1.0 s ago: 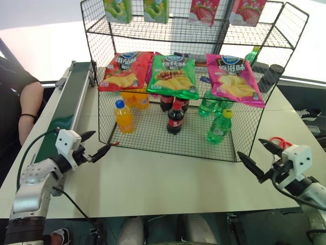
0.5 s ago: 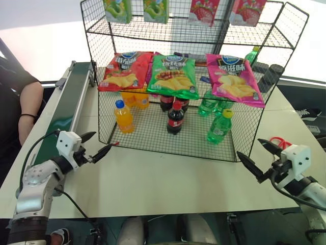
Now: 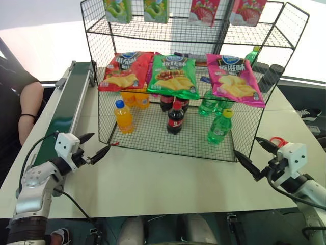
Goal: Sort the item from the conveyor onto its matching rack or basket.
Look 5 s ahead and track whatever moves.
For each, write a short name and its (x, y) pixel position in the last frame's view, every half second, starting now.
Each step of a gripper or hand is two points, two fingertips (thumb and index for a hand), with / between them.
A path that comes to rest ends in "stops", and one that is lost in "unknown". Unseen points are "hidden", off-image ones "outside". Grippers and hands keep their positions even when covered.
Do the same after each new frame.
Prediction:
green soda bottle with yellow cap: (220, 127) (220, 127) (220, 127) (220, 127) (207, 136) (37, 33) (59, 40) (68, 54) (64, 64) (58, 77) (51, 92)
left gripper: (95, 133)/(111, 145) (94, 133)/(111, 145) (94, 134)/(111, 146) (95, 133)/(112, 145) (97, 132)/(114, 143) (98, 129)/(115, 141) (83, 117)/(103, 127) (44, 121)/(69, 120) (33, 126)/(59, 120) (28, 128)/(56, 123) (29, 130)/(58, 124)
right gripper: (234, 150)/(255, 137) (233, 150)/(254, 137) (232, 150)/(253, 137) (231, 150)/(251, 138) (228, 148)/(248, 135) (225, 145)/(245, 133) (212, 140)/(231, 126) (180, 144)/(195, 128) (160, 154)/(173, 136) (158, 158)/(171, 140) (157, 158)/(170, 139)
human hand: (27, 143)/(23, 150) outside (113, 95)/(123, 99) (224, 110)/(235, 106) (206, 121)/(217, 119) outside (45, 26)/(55, 24) (50, 32)/(58, 33) (31, 77)/(35, 80) (19, 148)/(15, 154) (26, 145)/(21, 152)

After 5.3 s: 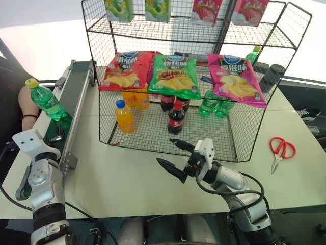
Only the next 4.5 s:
green soda bottle with yellow cap: (47, 101) (39, 117) (45, 127) (93, 131) (142, 134) (172, 137) (196, 135) (218, 128) (223, 124) (223, 124)
left gripper: (30, 131)/(59, 125) (30, 130)/(55, 125) (39, 130)/(61, 126) (88, 132)/(106, 136) (138, 133)/(151, 146) (168, 132)/(180, 155) (163, 131)/(175, 153) (162, 132)/(172, 152) (164, 132)/(174, 153) (161, 130)/(172, 150)
right gripper: (156, 158)/(169, 139) (155, 157)/(168, 139) (155, 156)/(168, 137) (155, 152)/(171, 133) (156, 147)/(174, 129) (157, 144)/(176, 127) (183, 136)/(203, 128) (208, 125)/(228, 124) (214, 120)/(235, 120) (216, 121)/(240, 118)

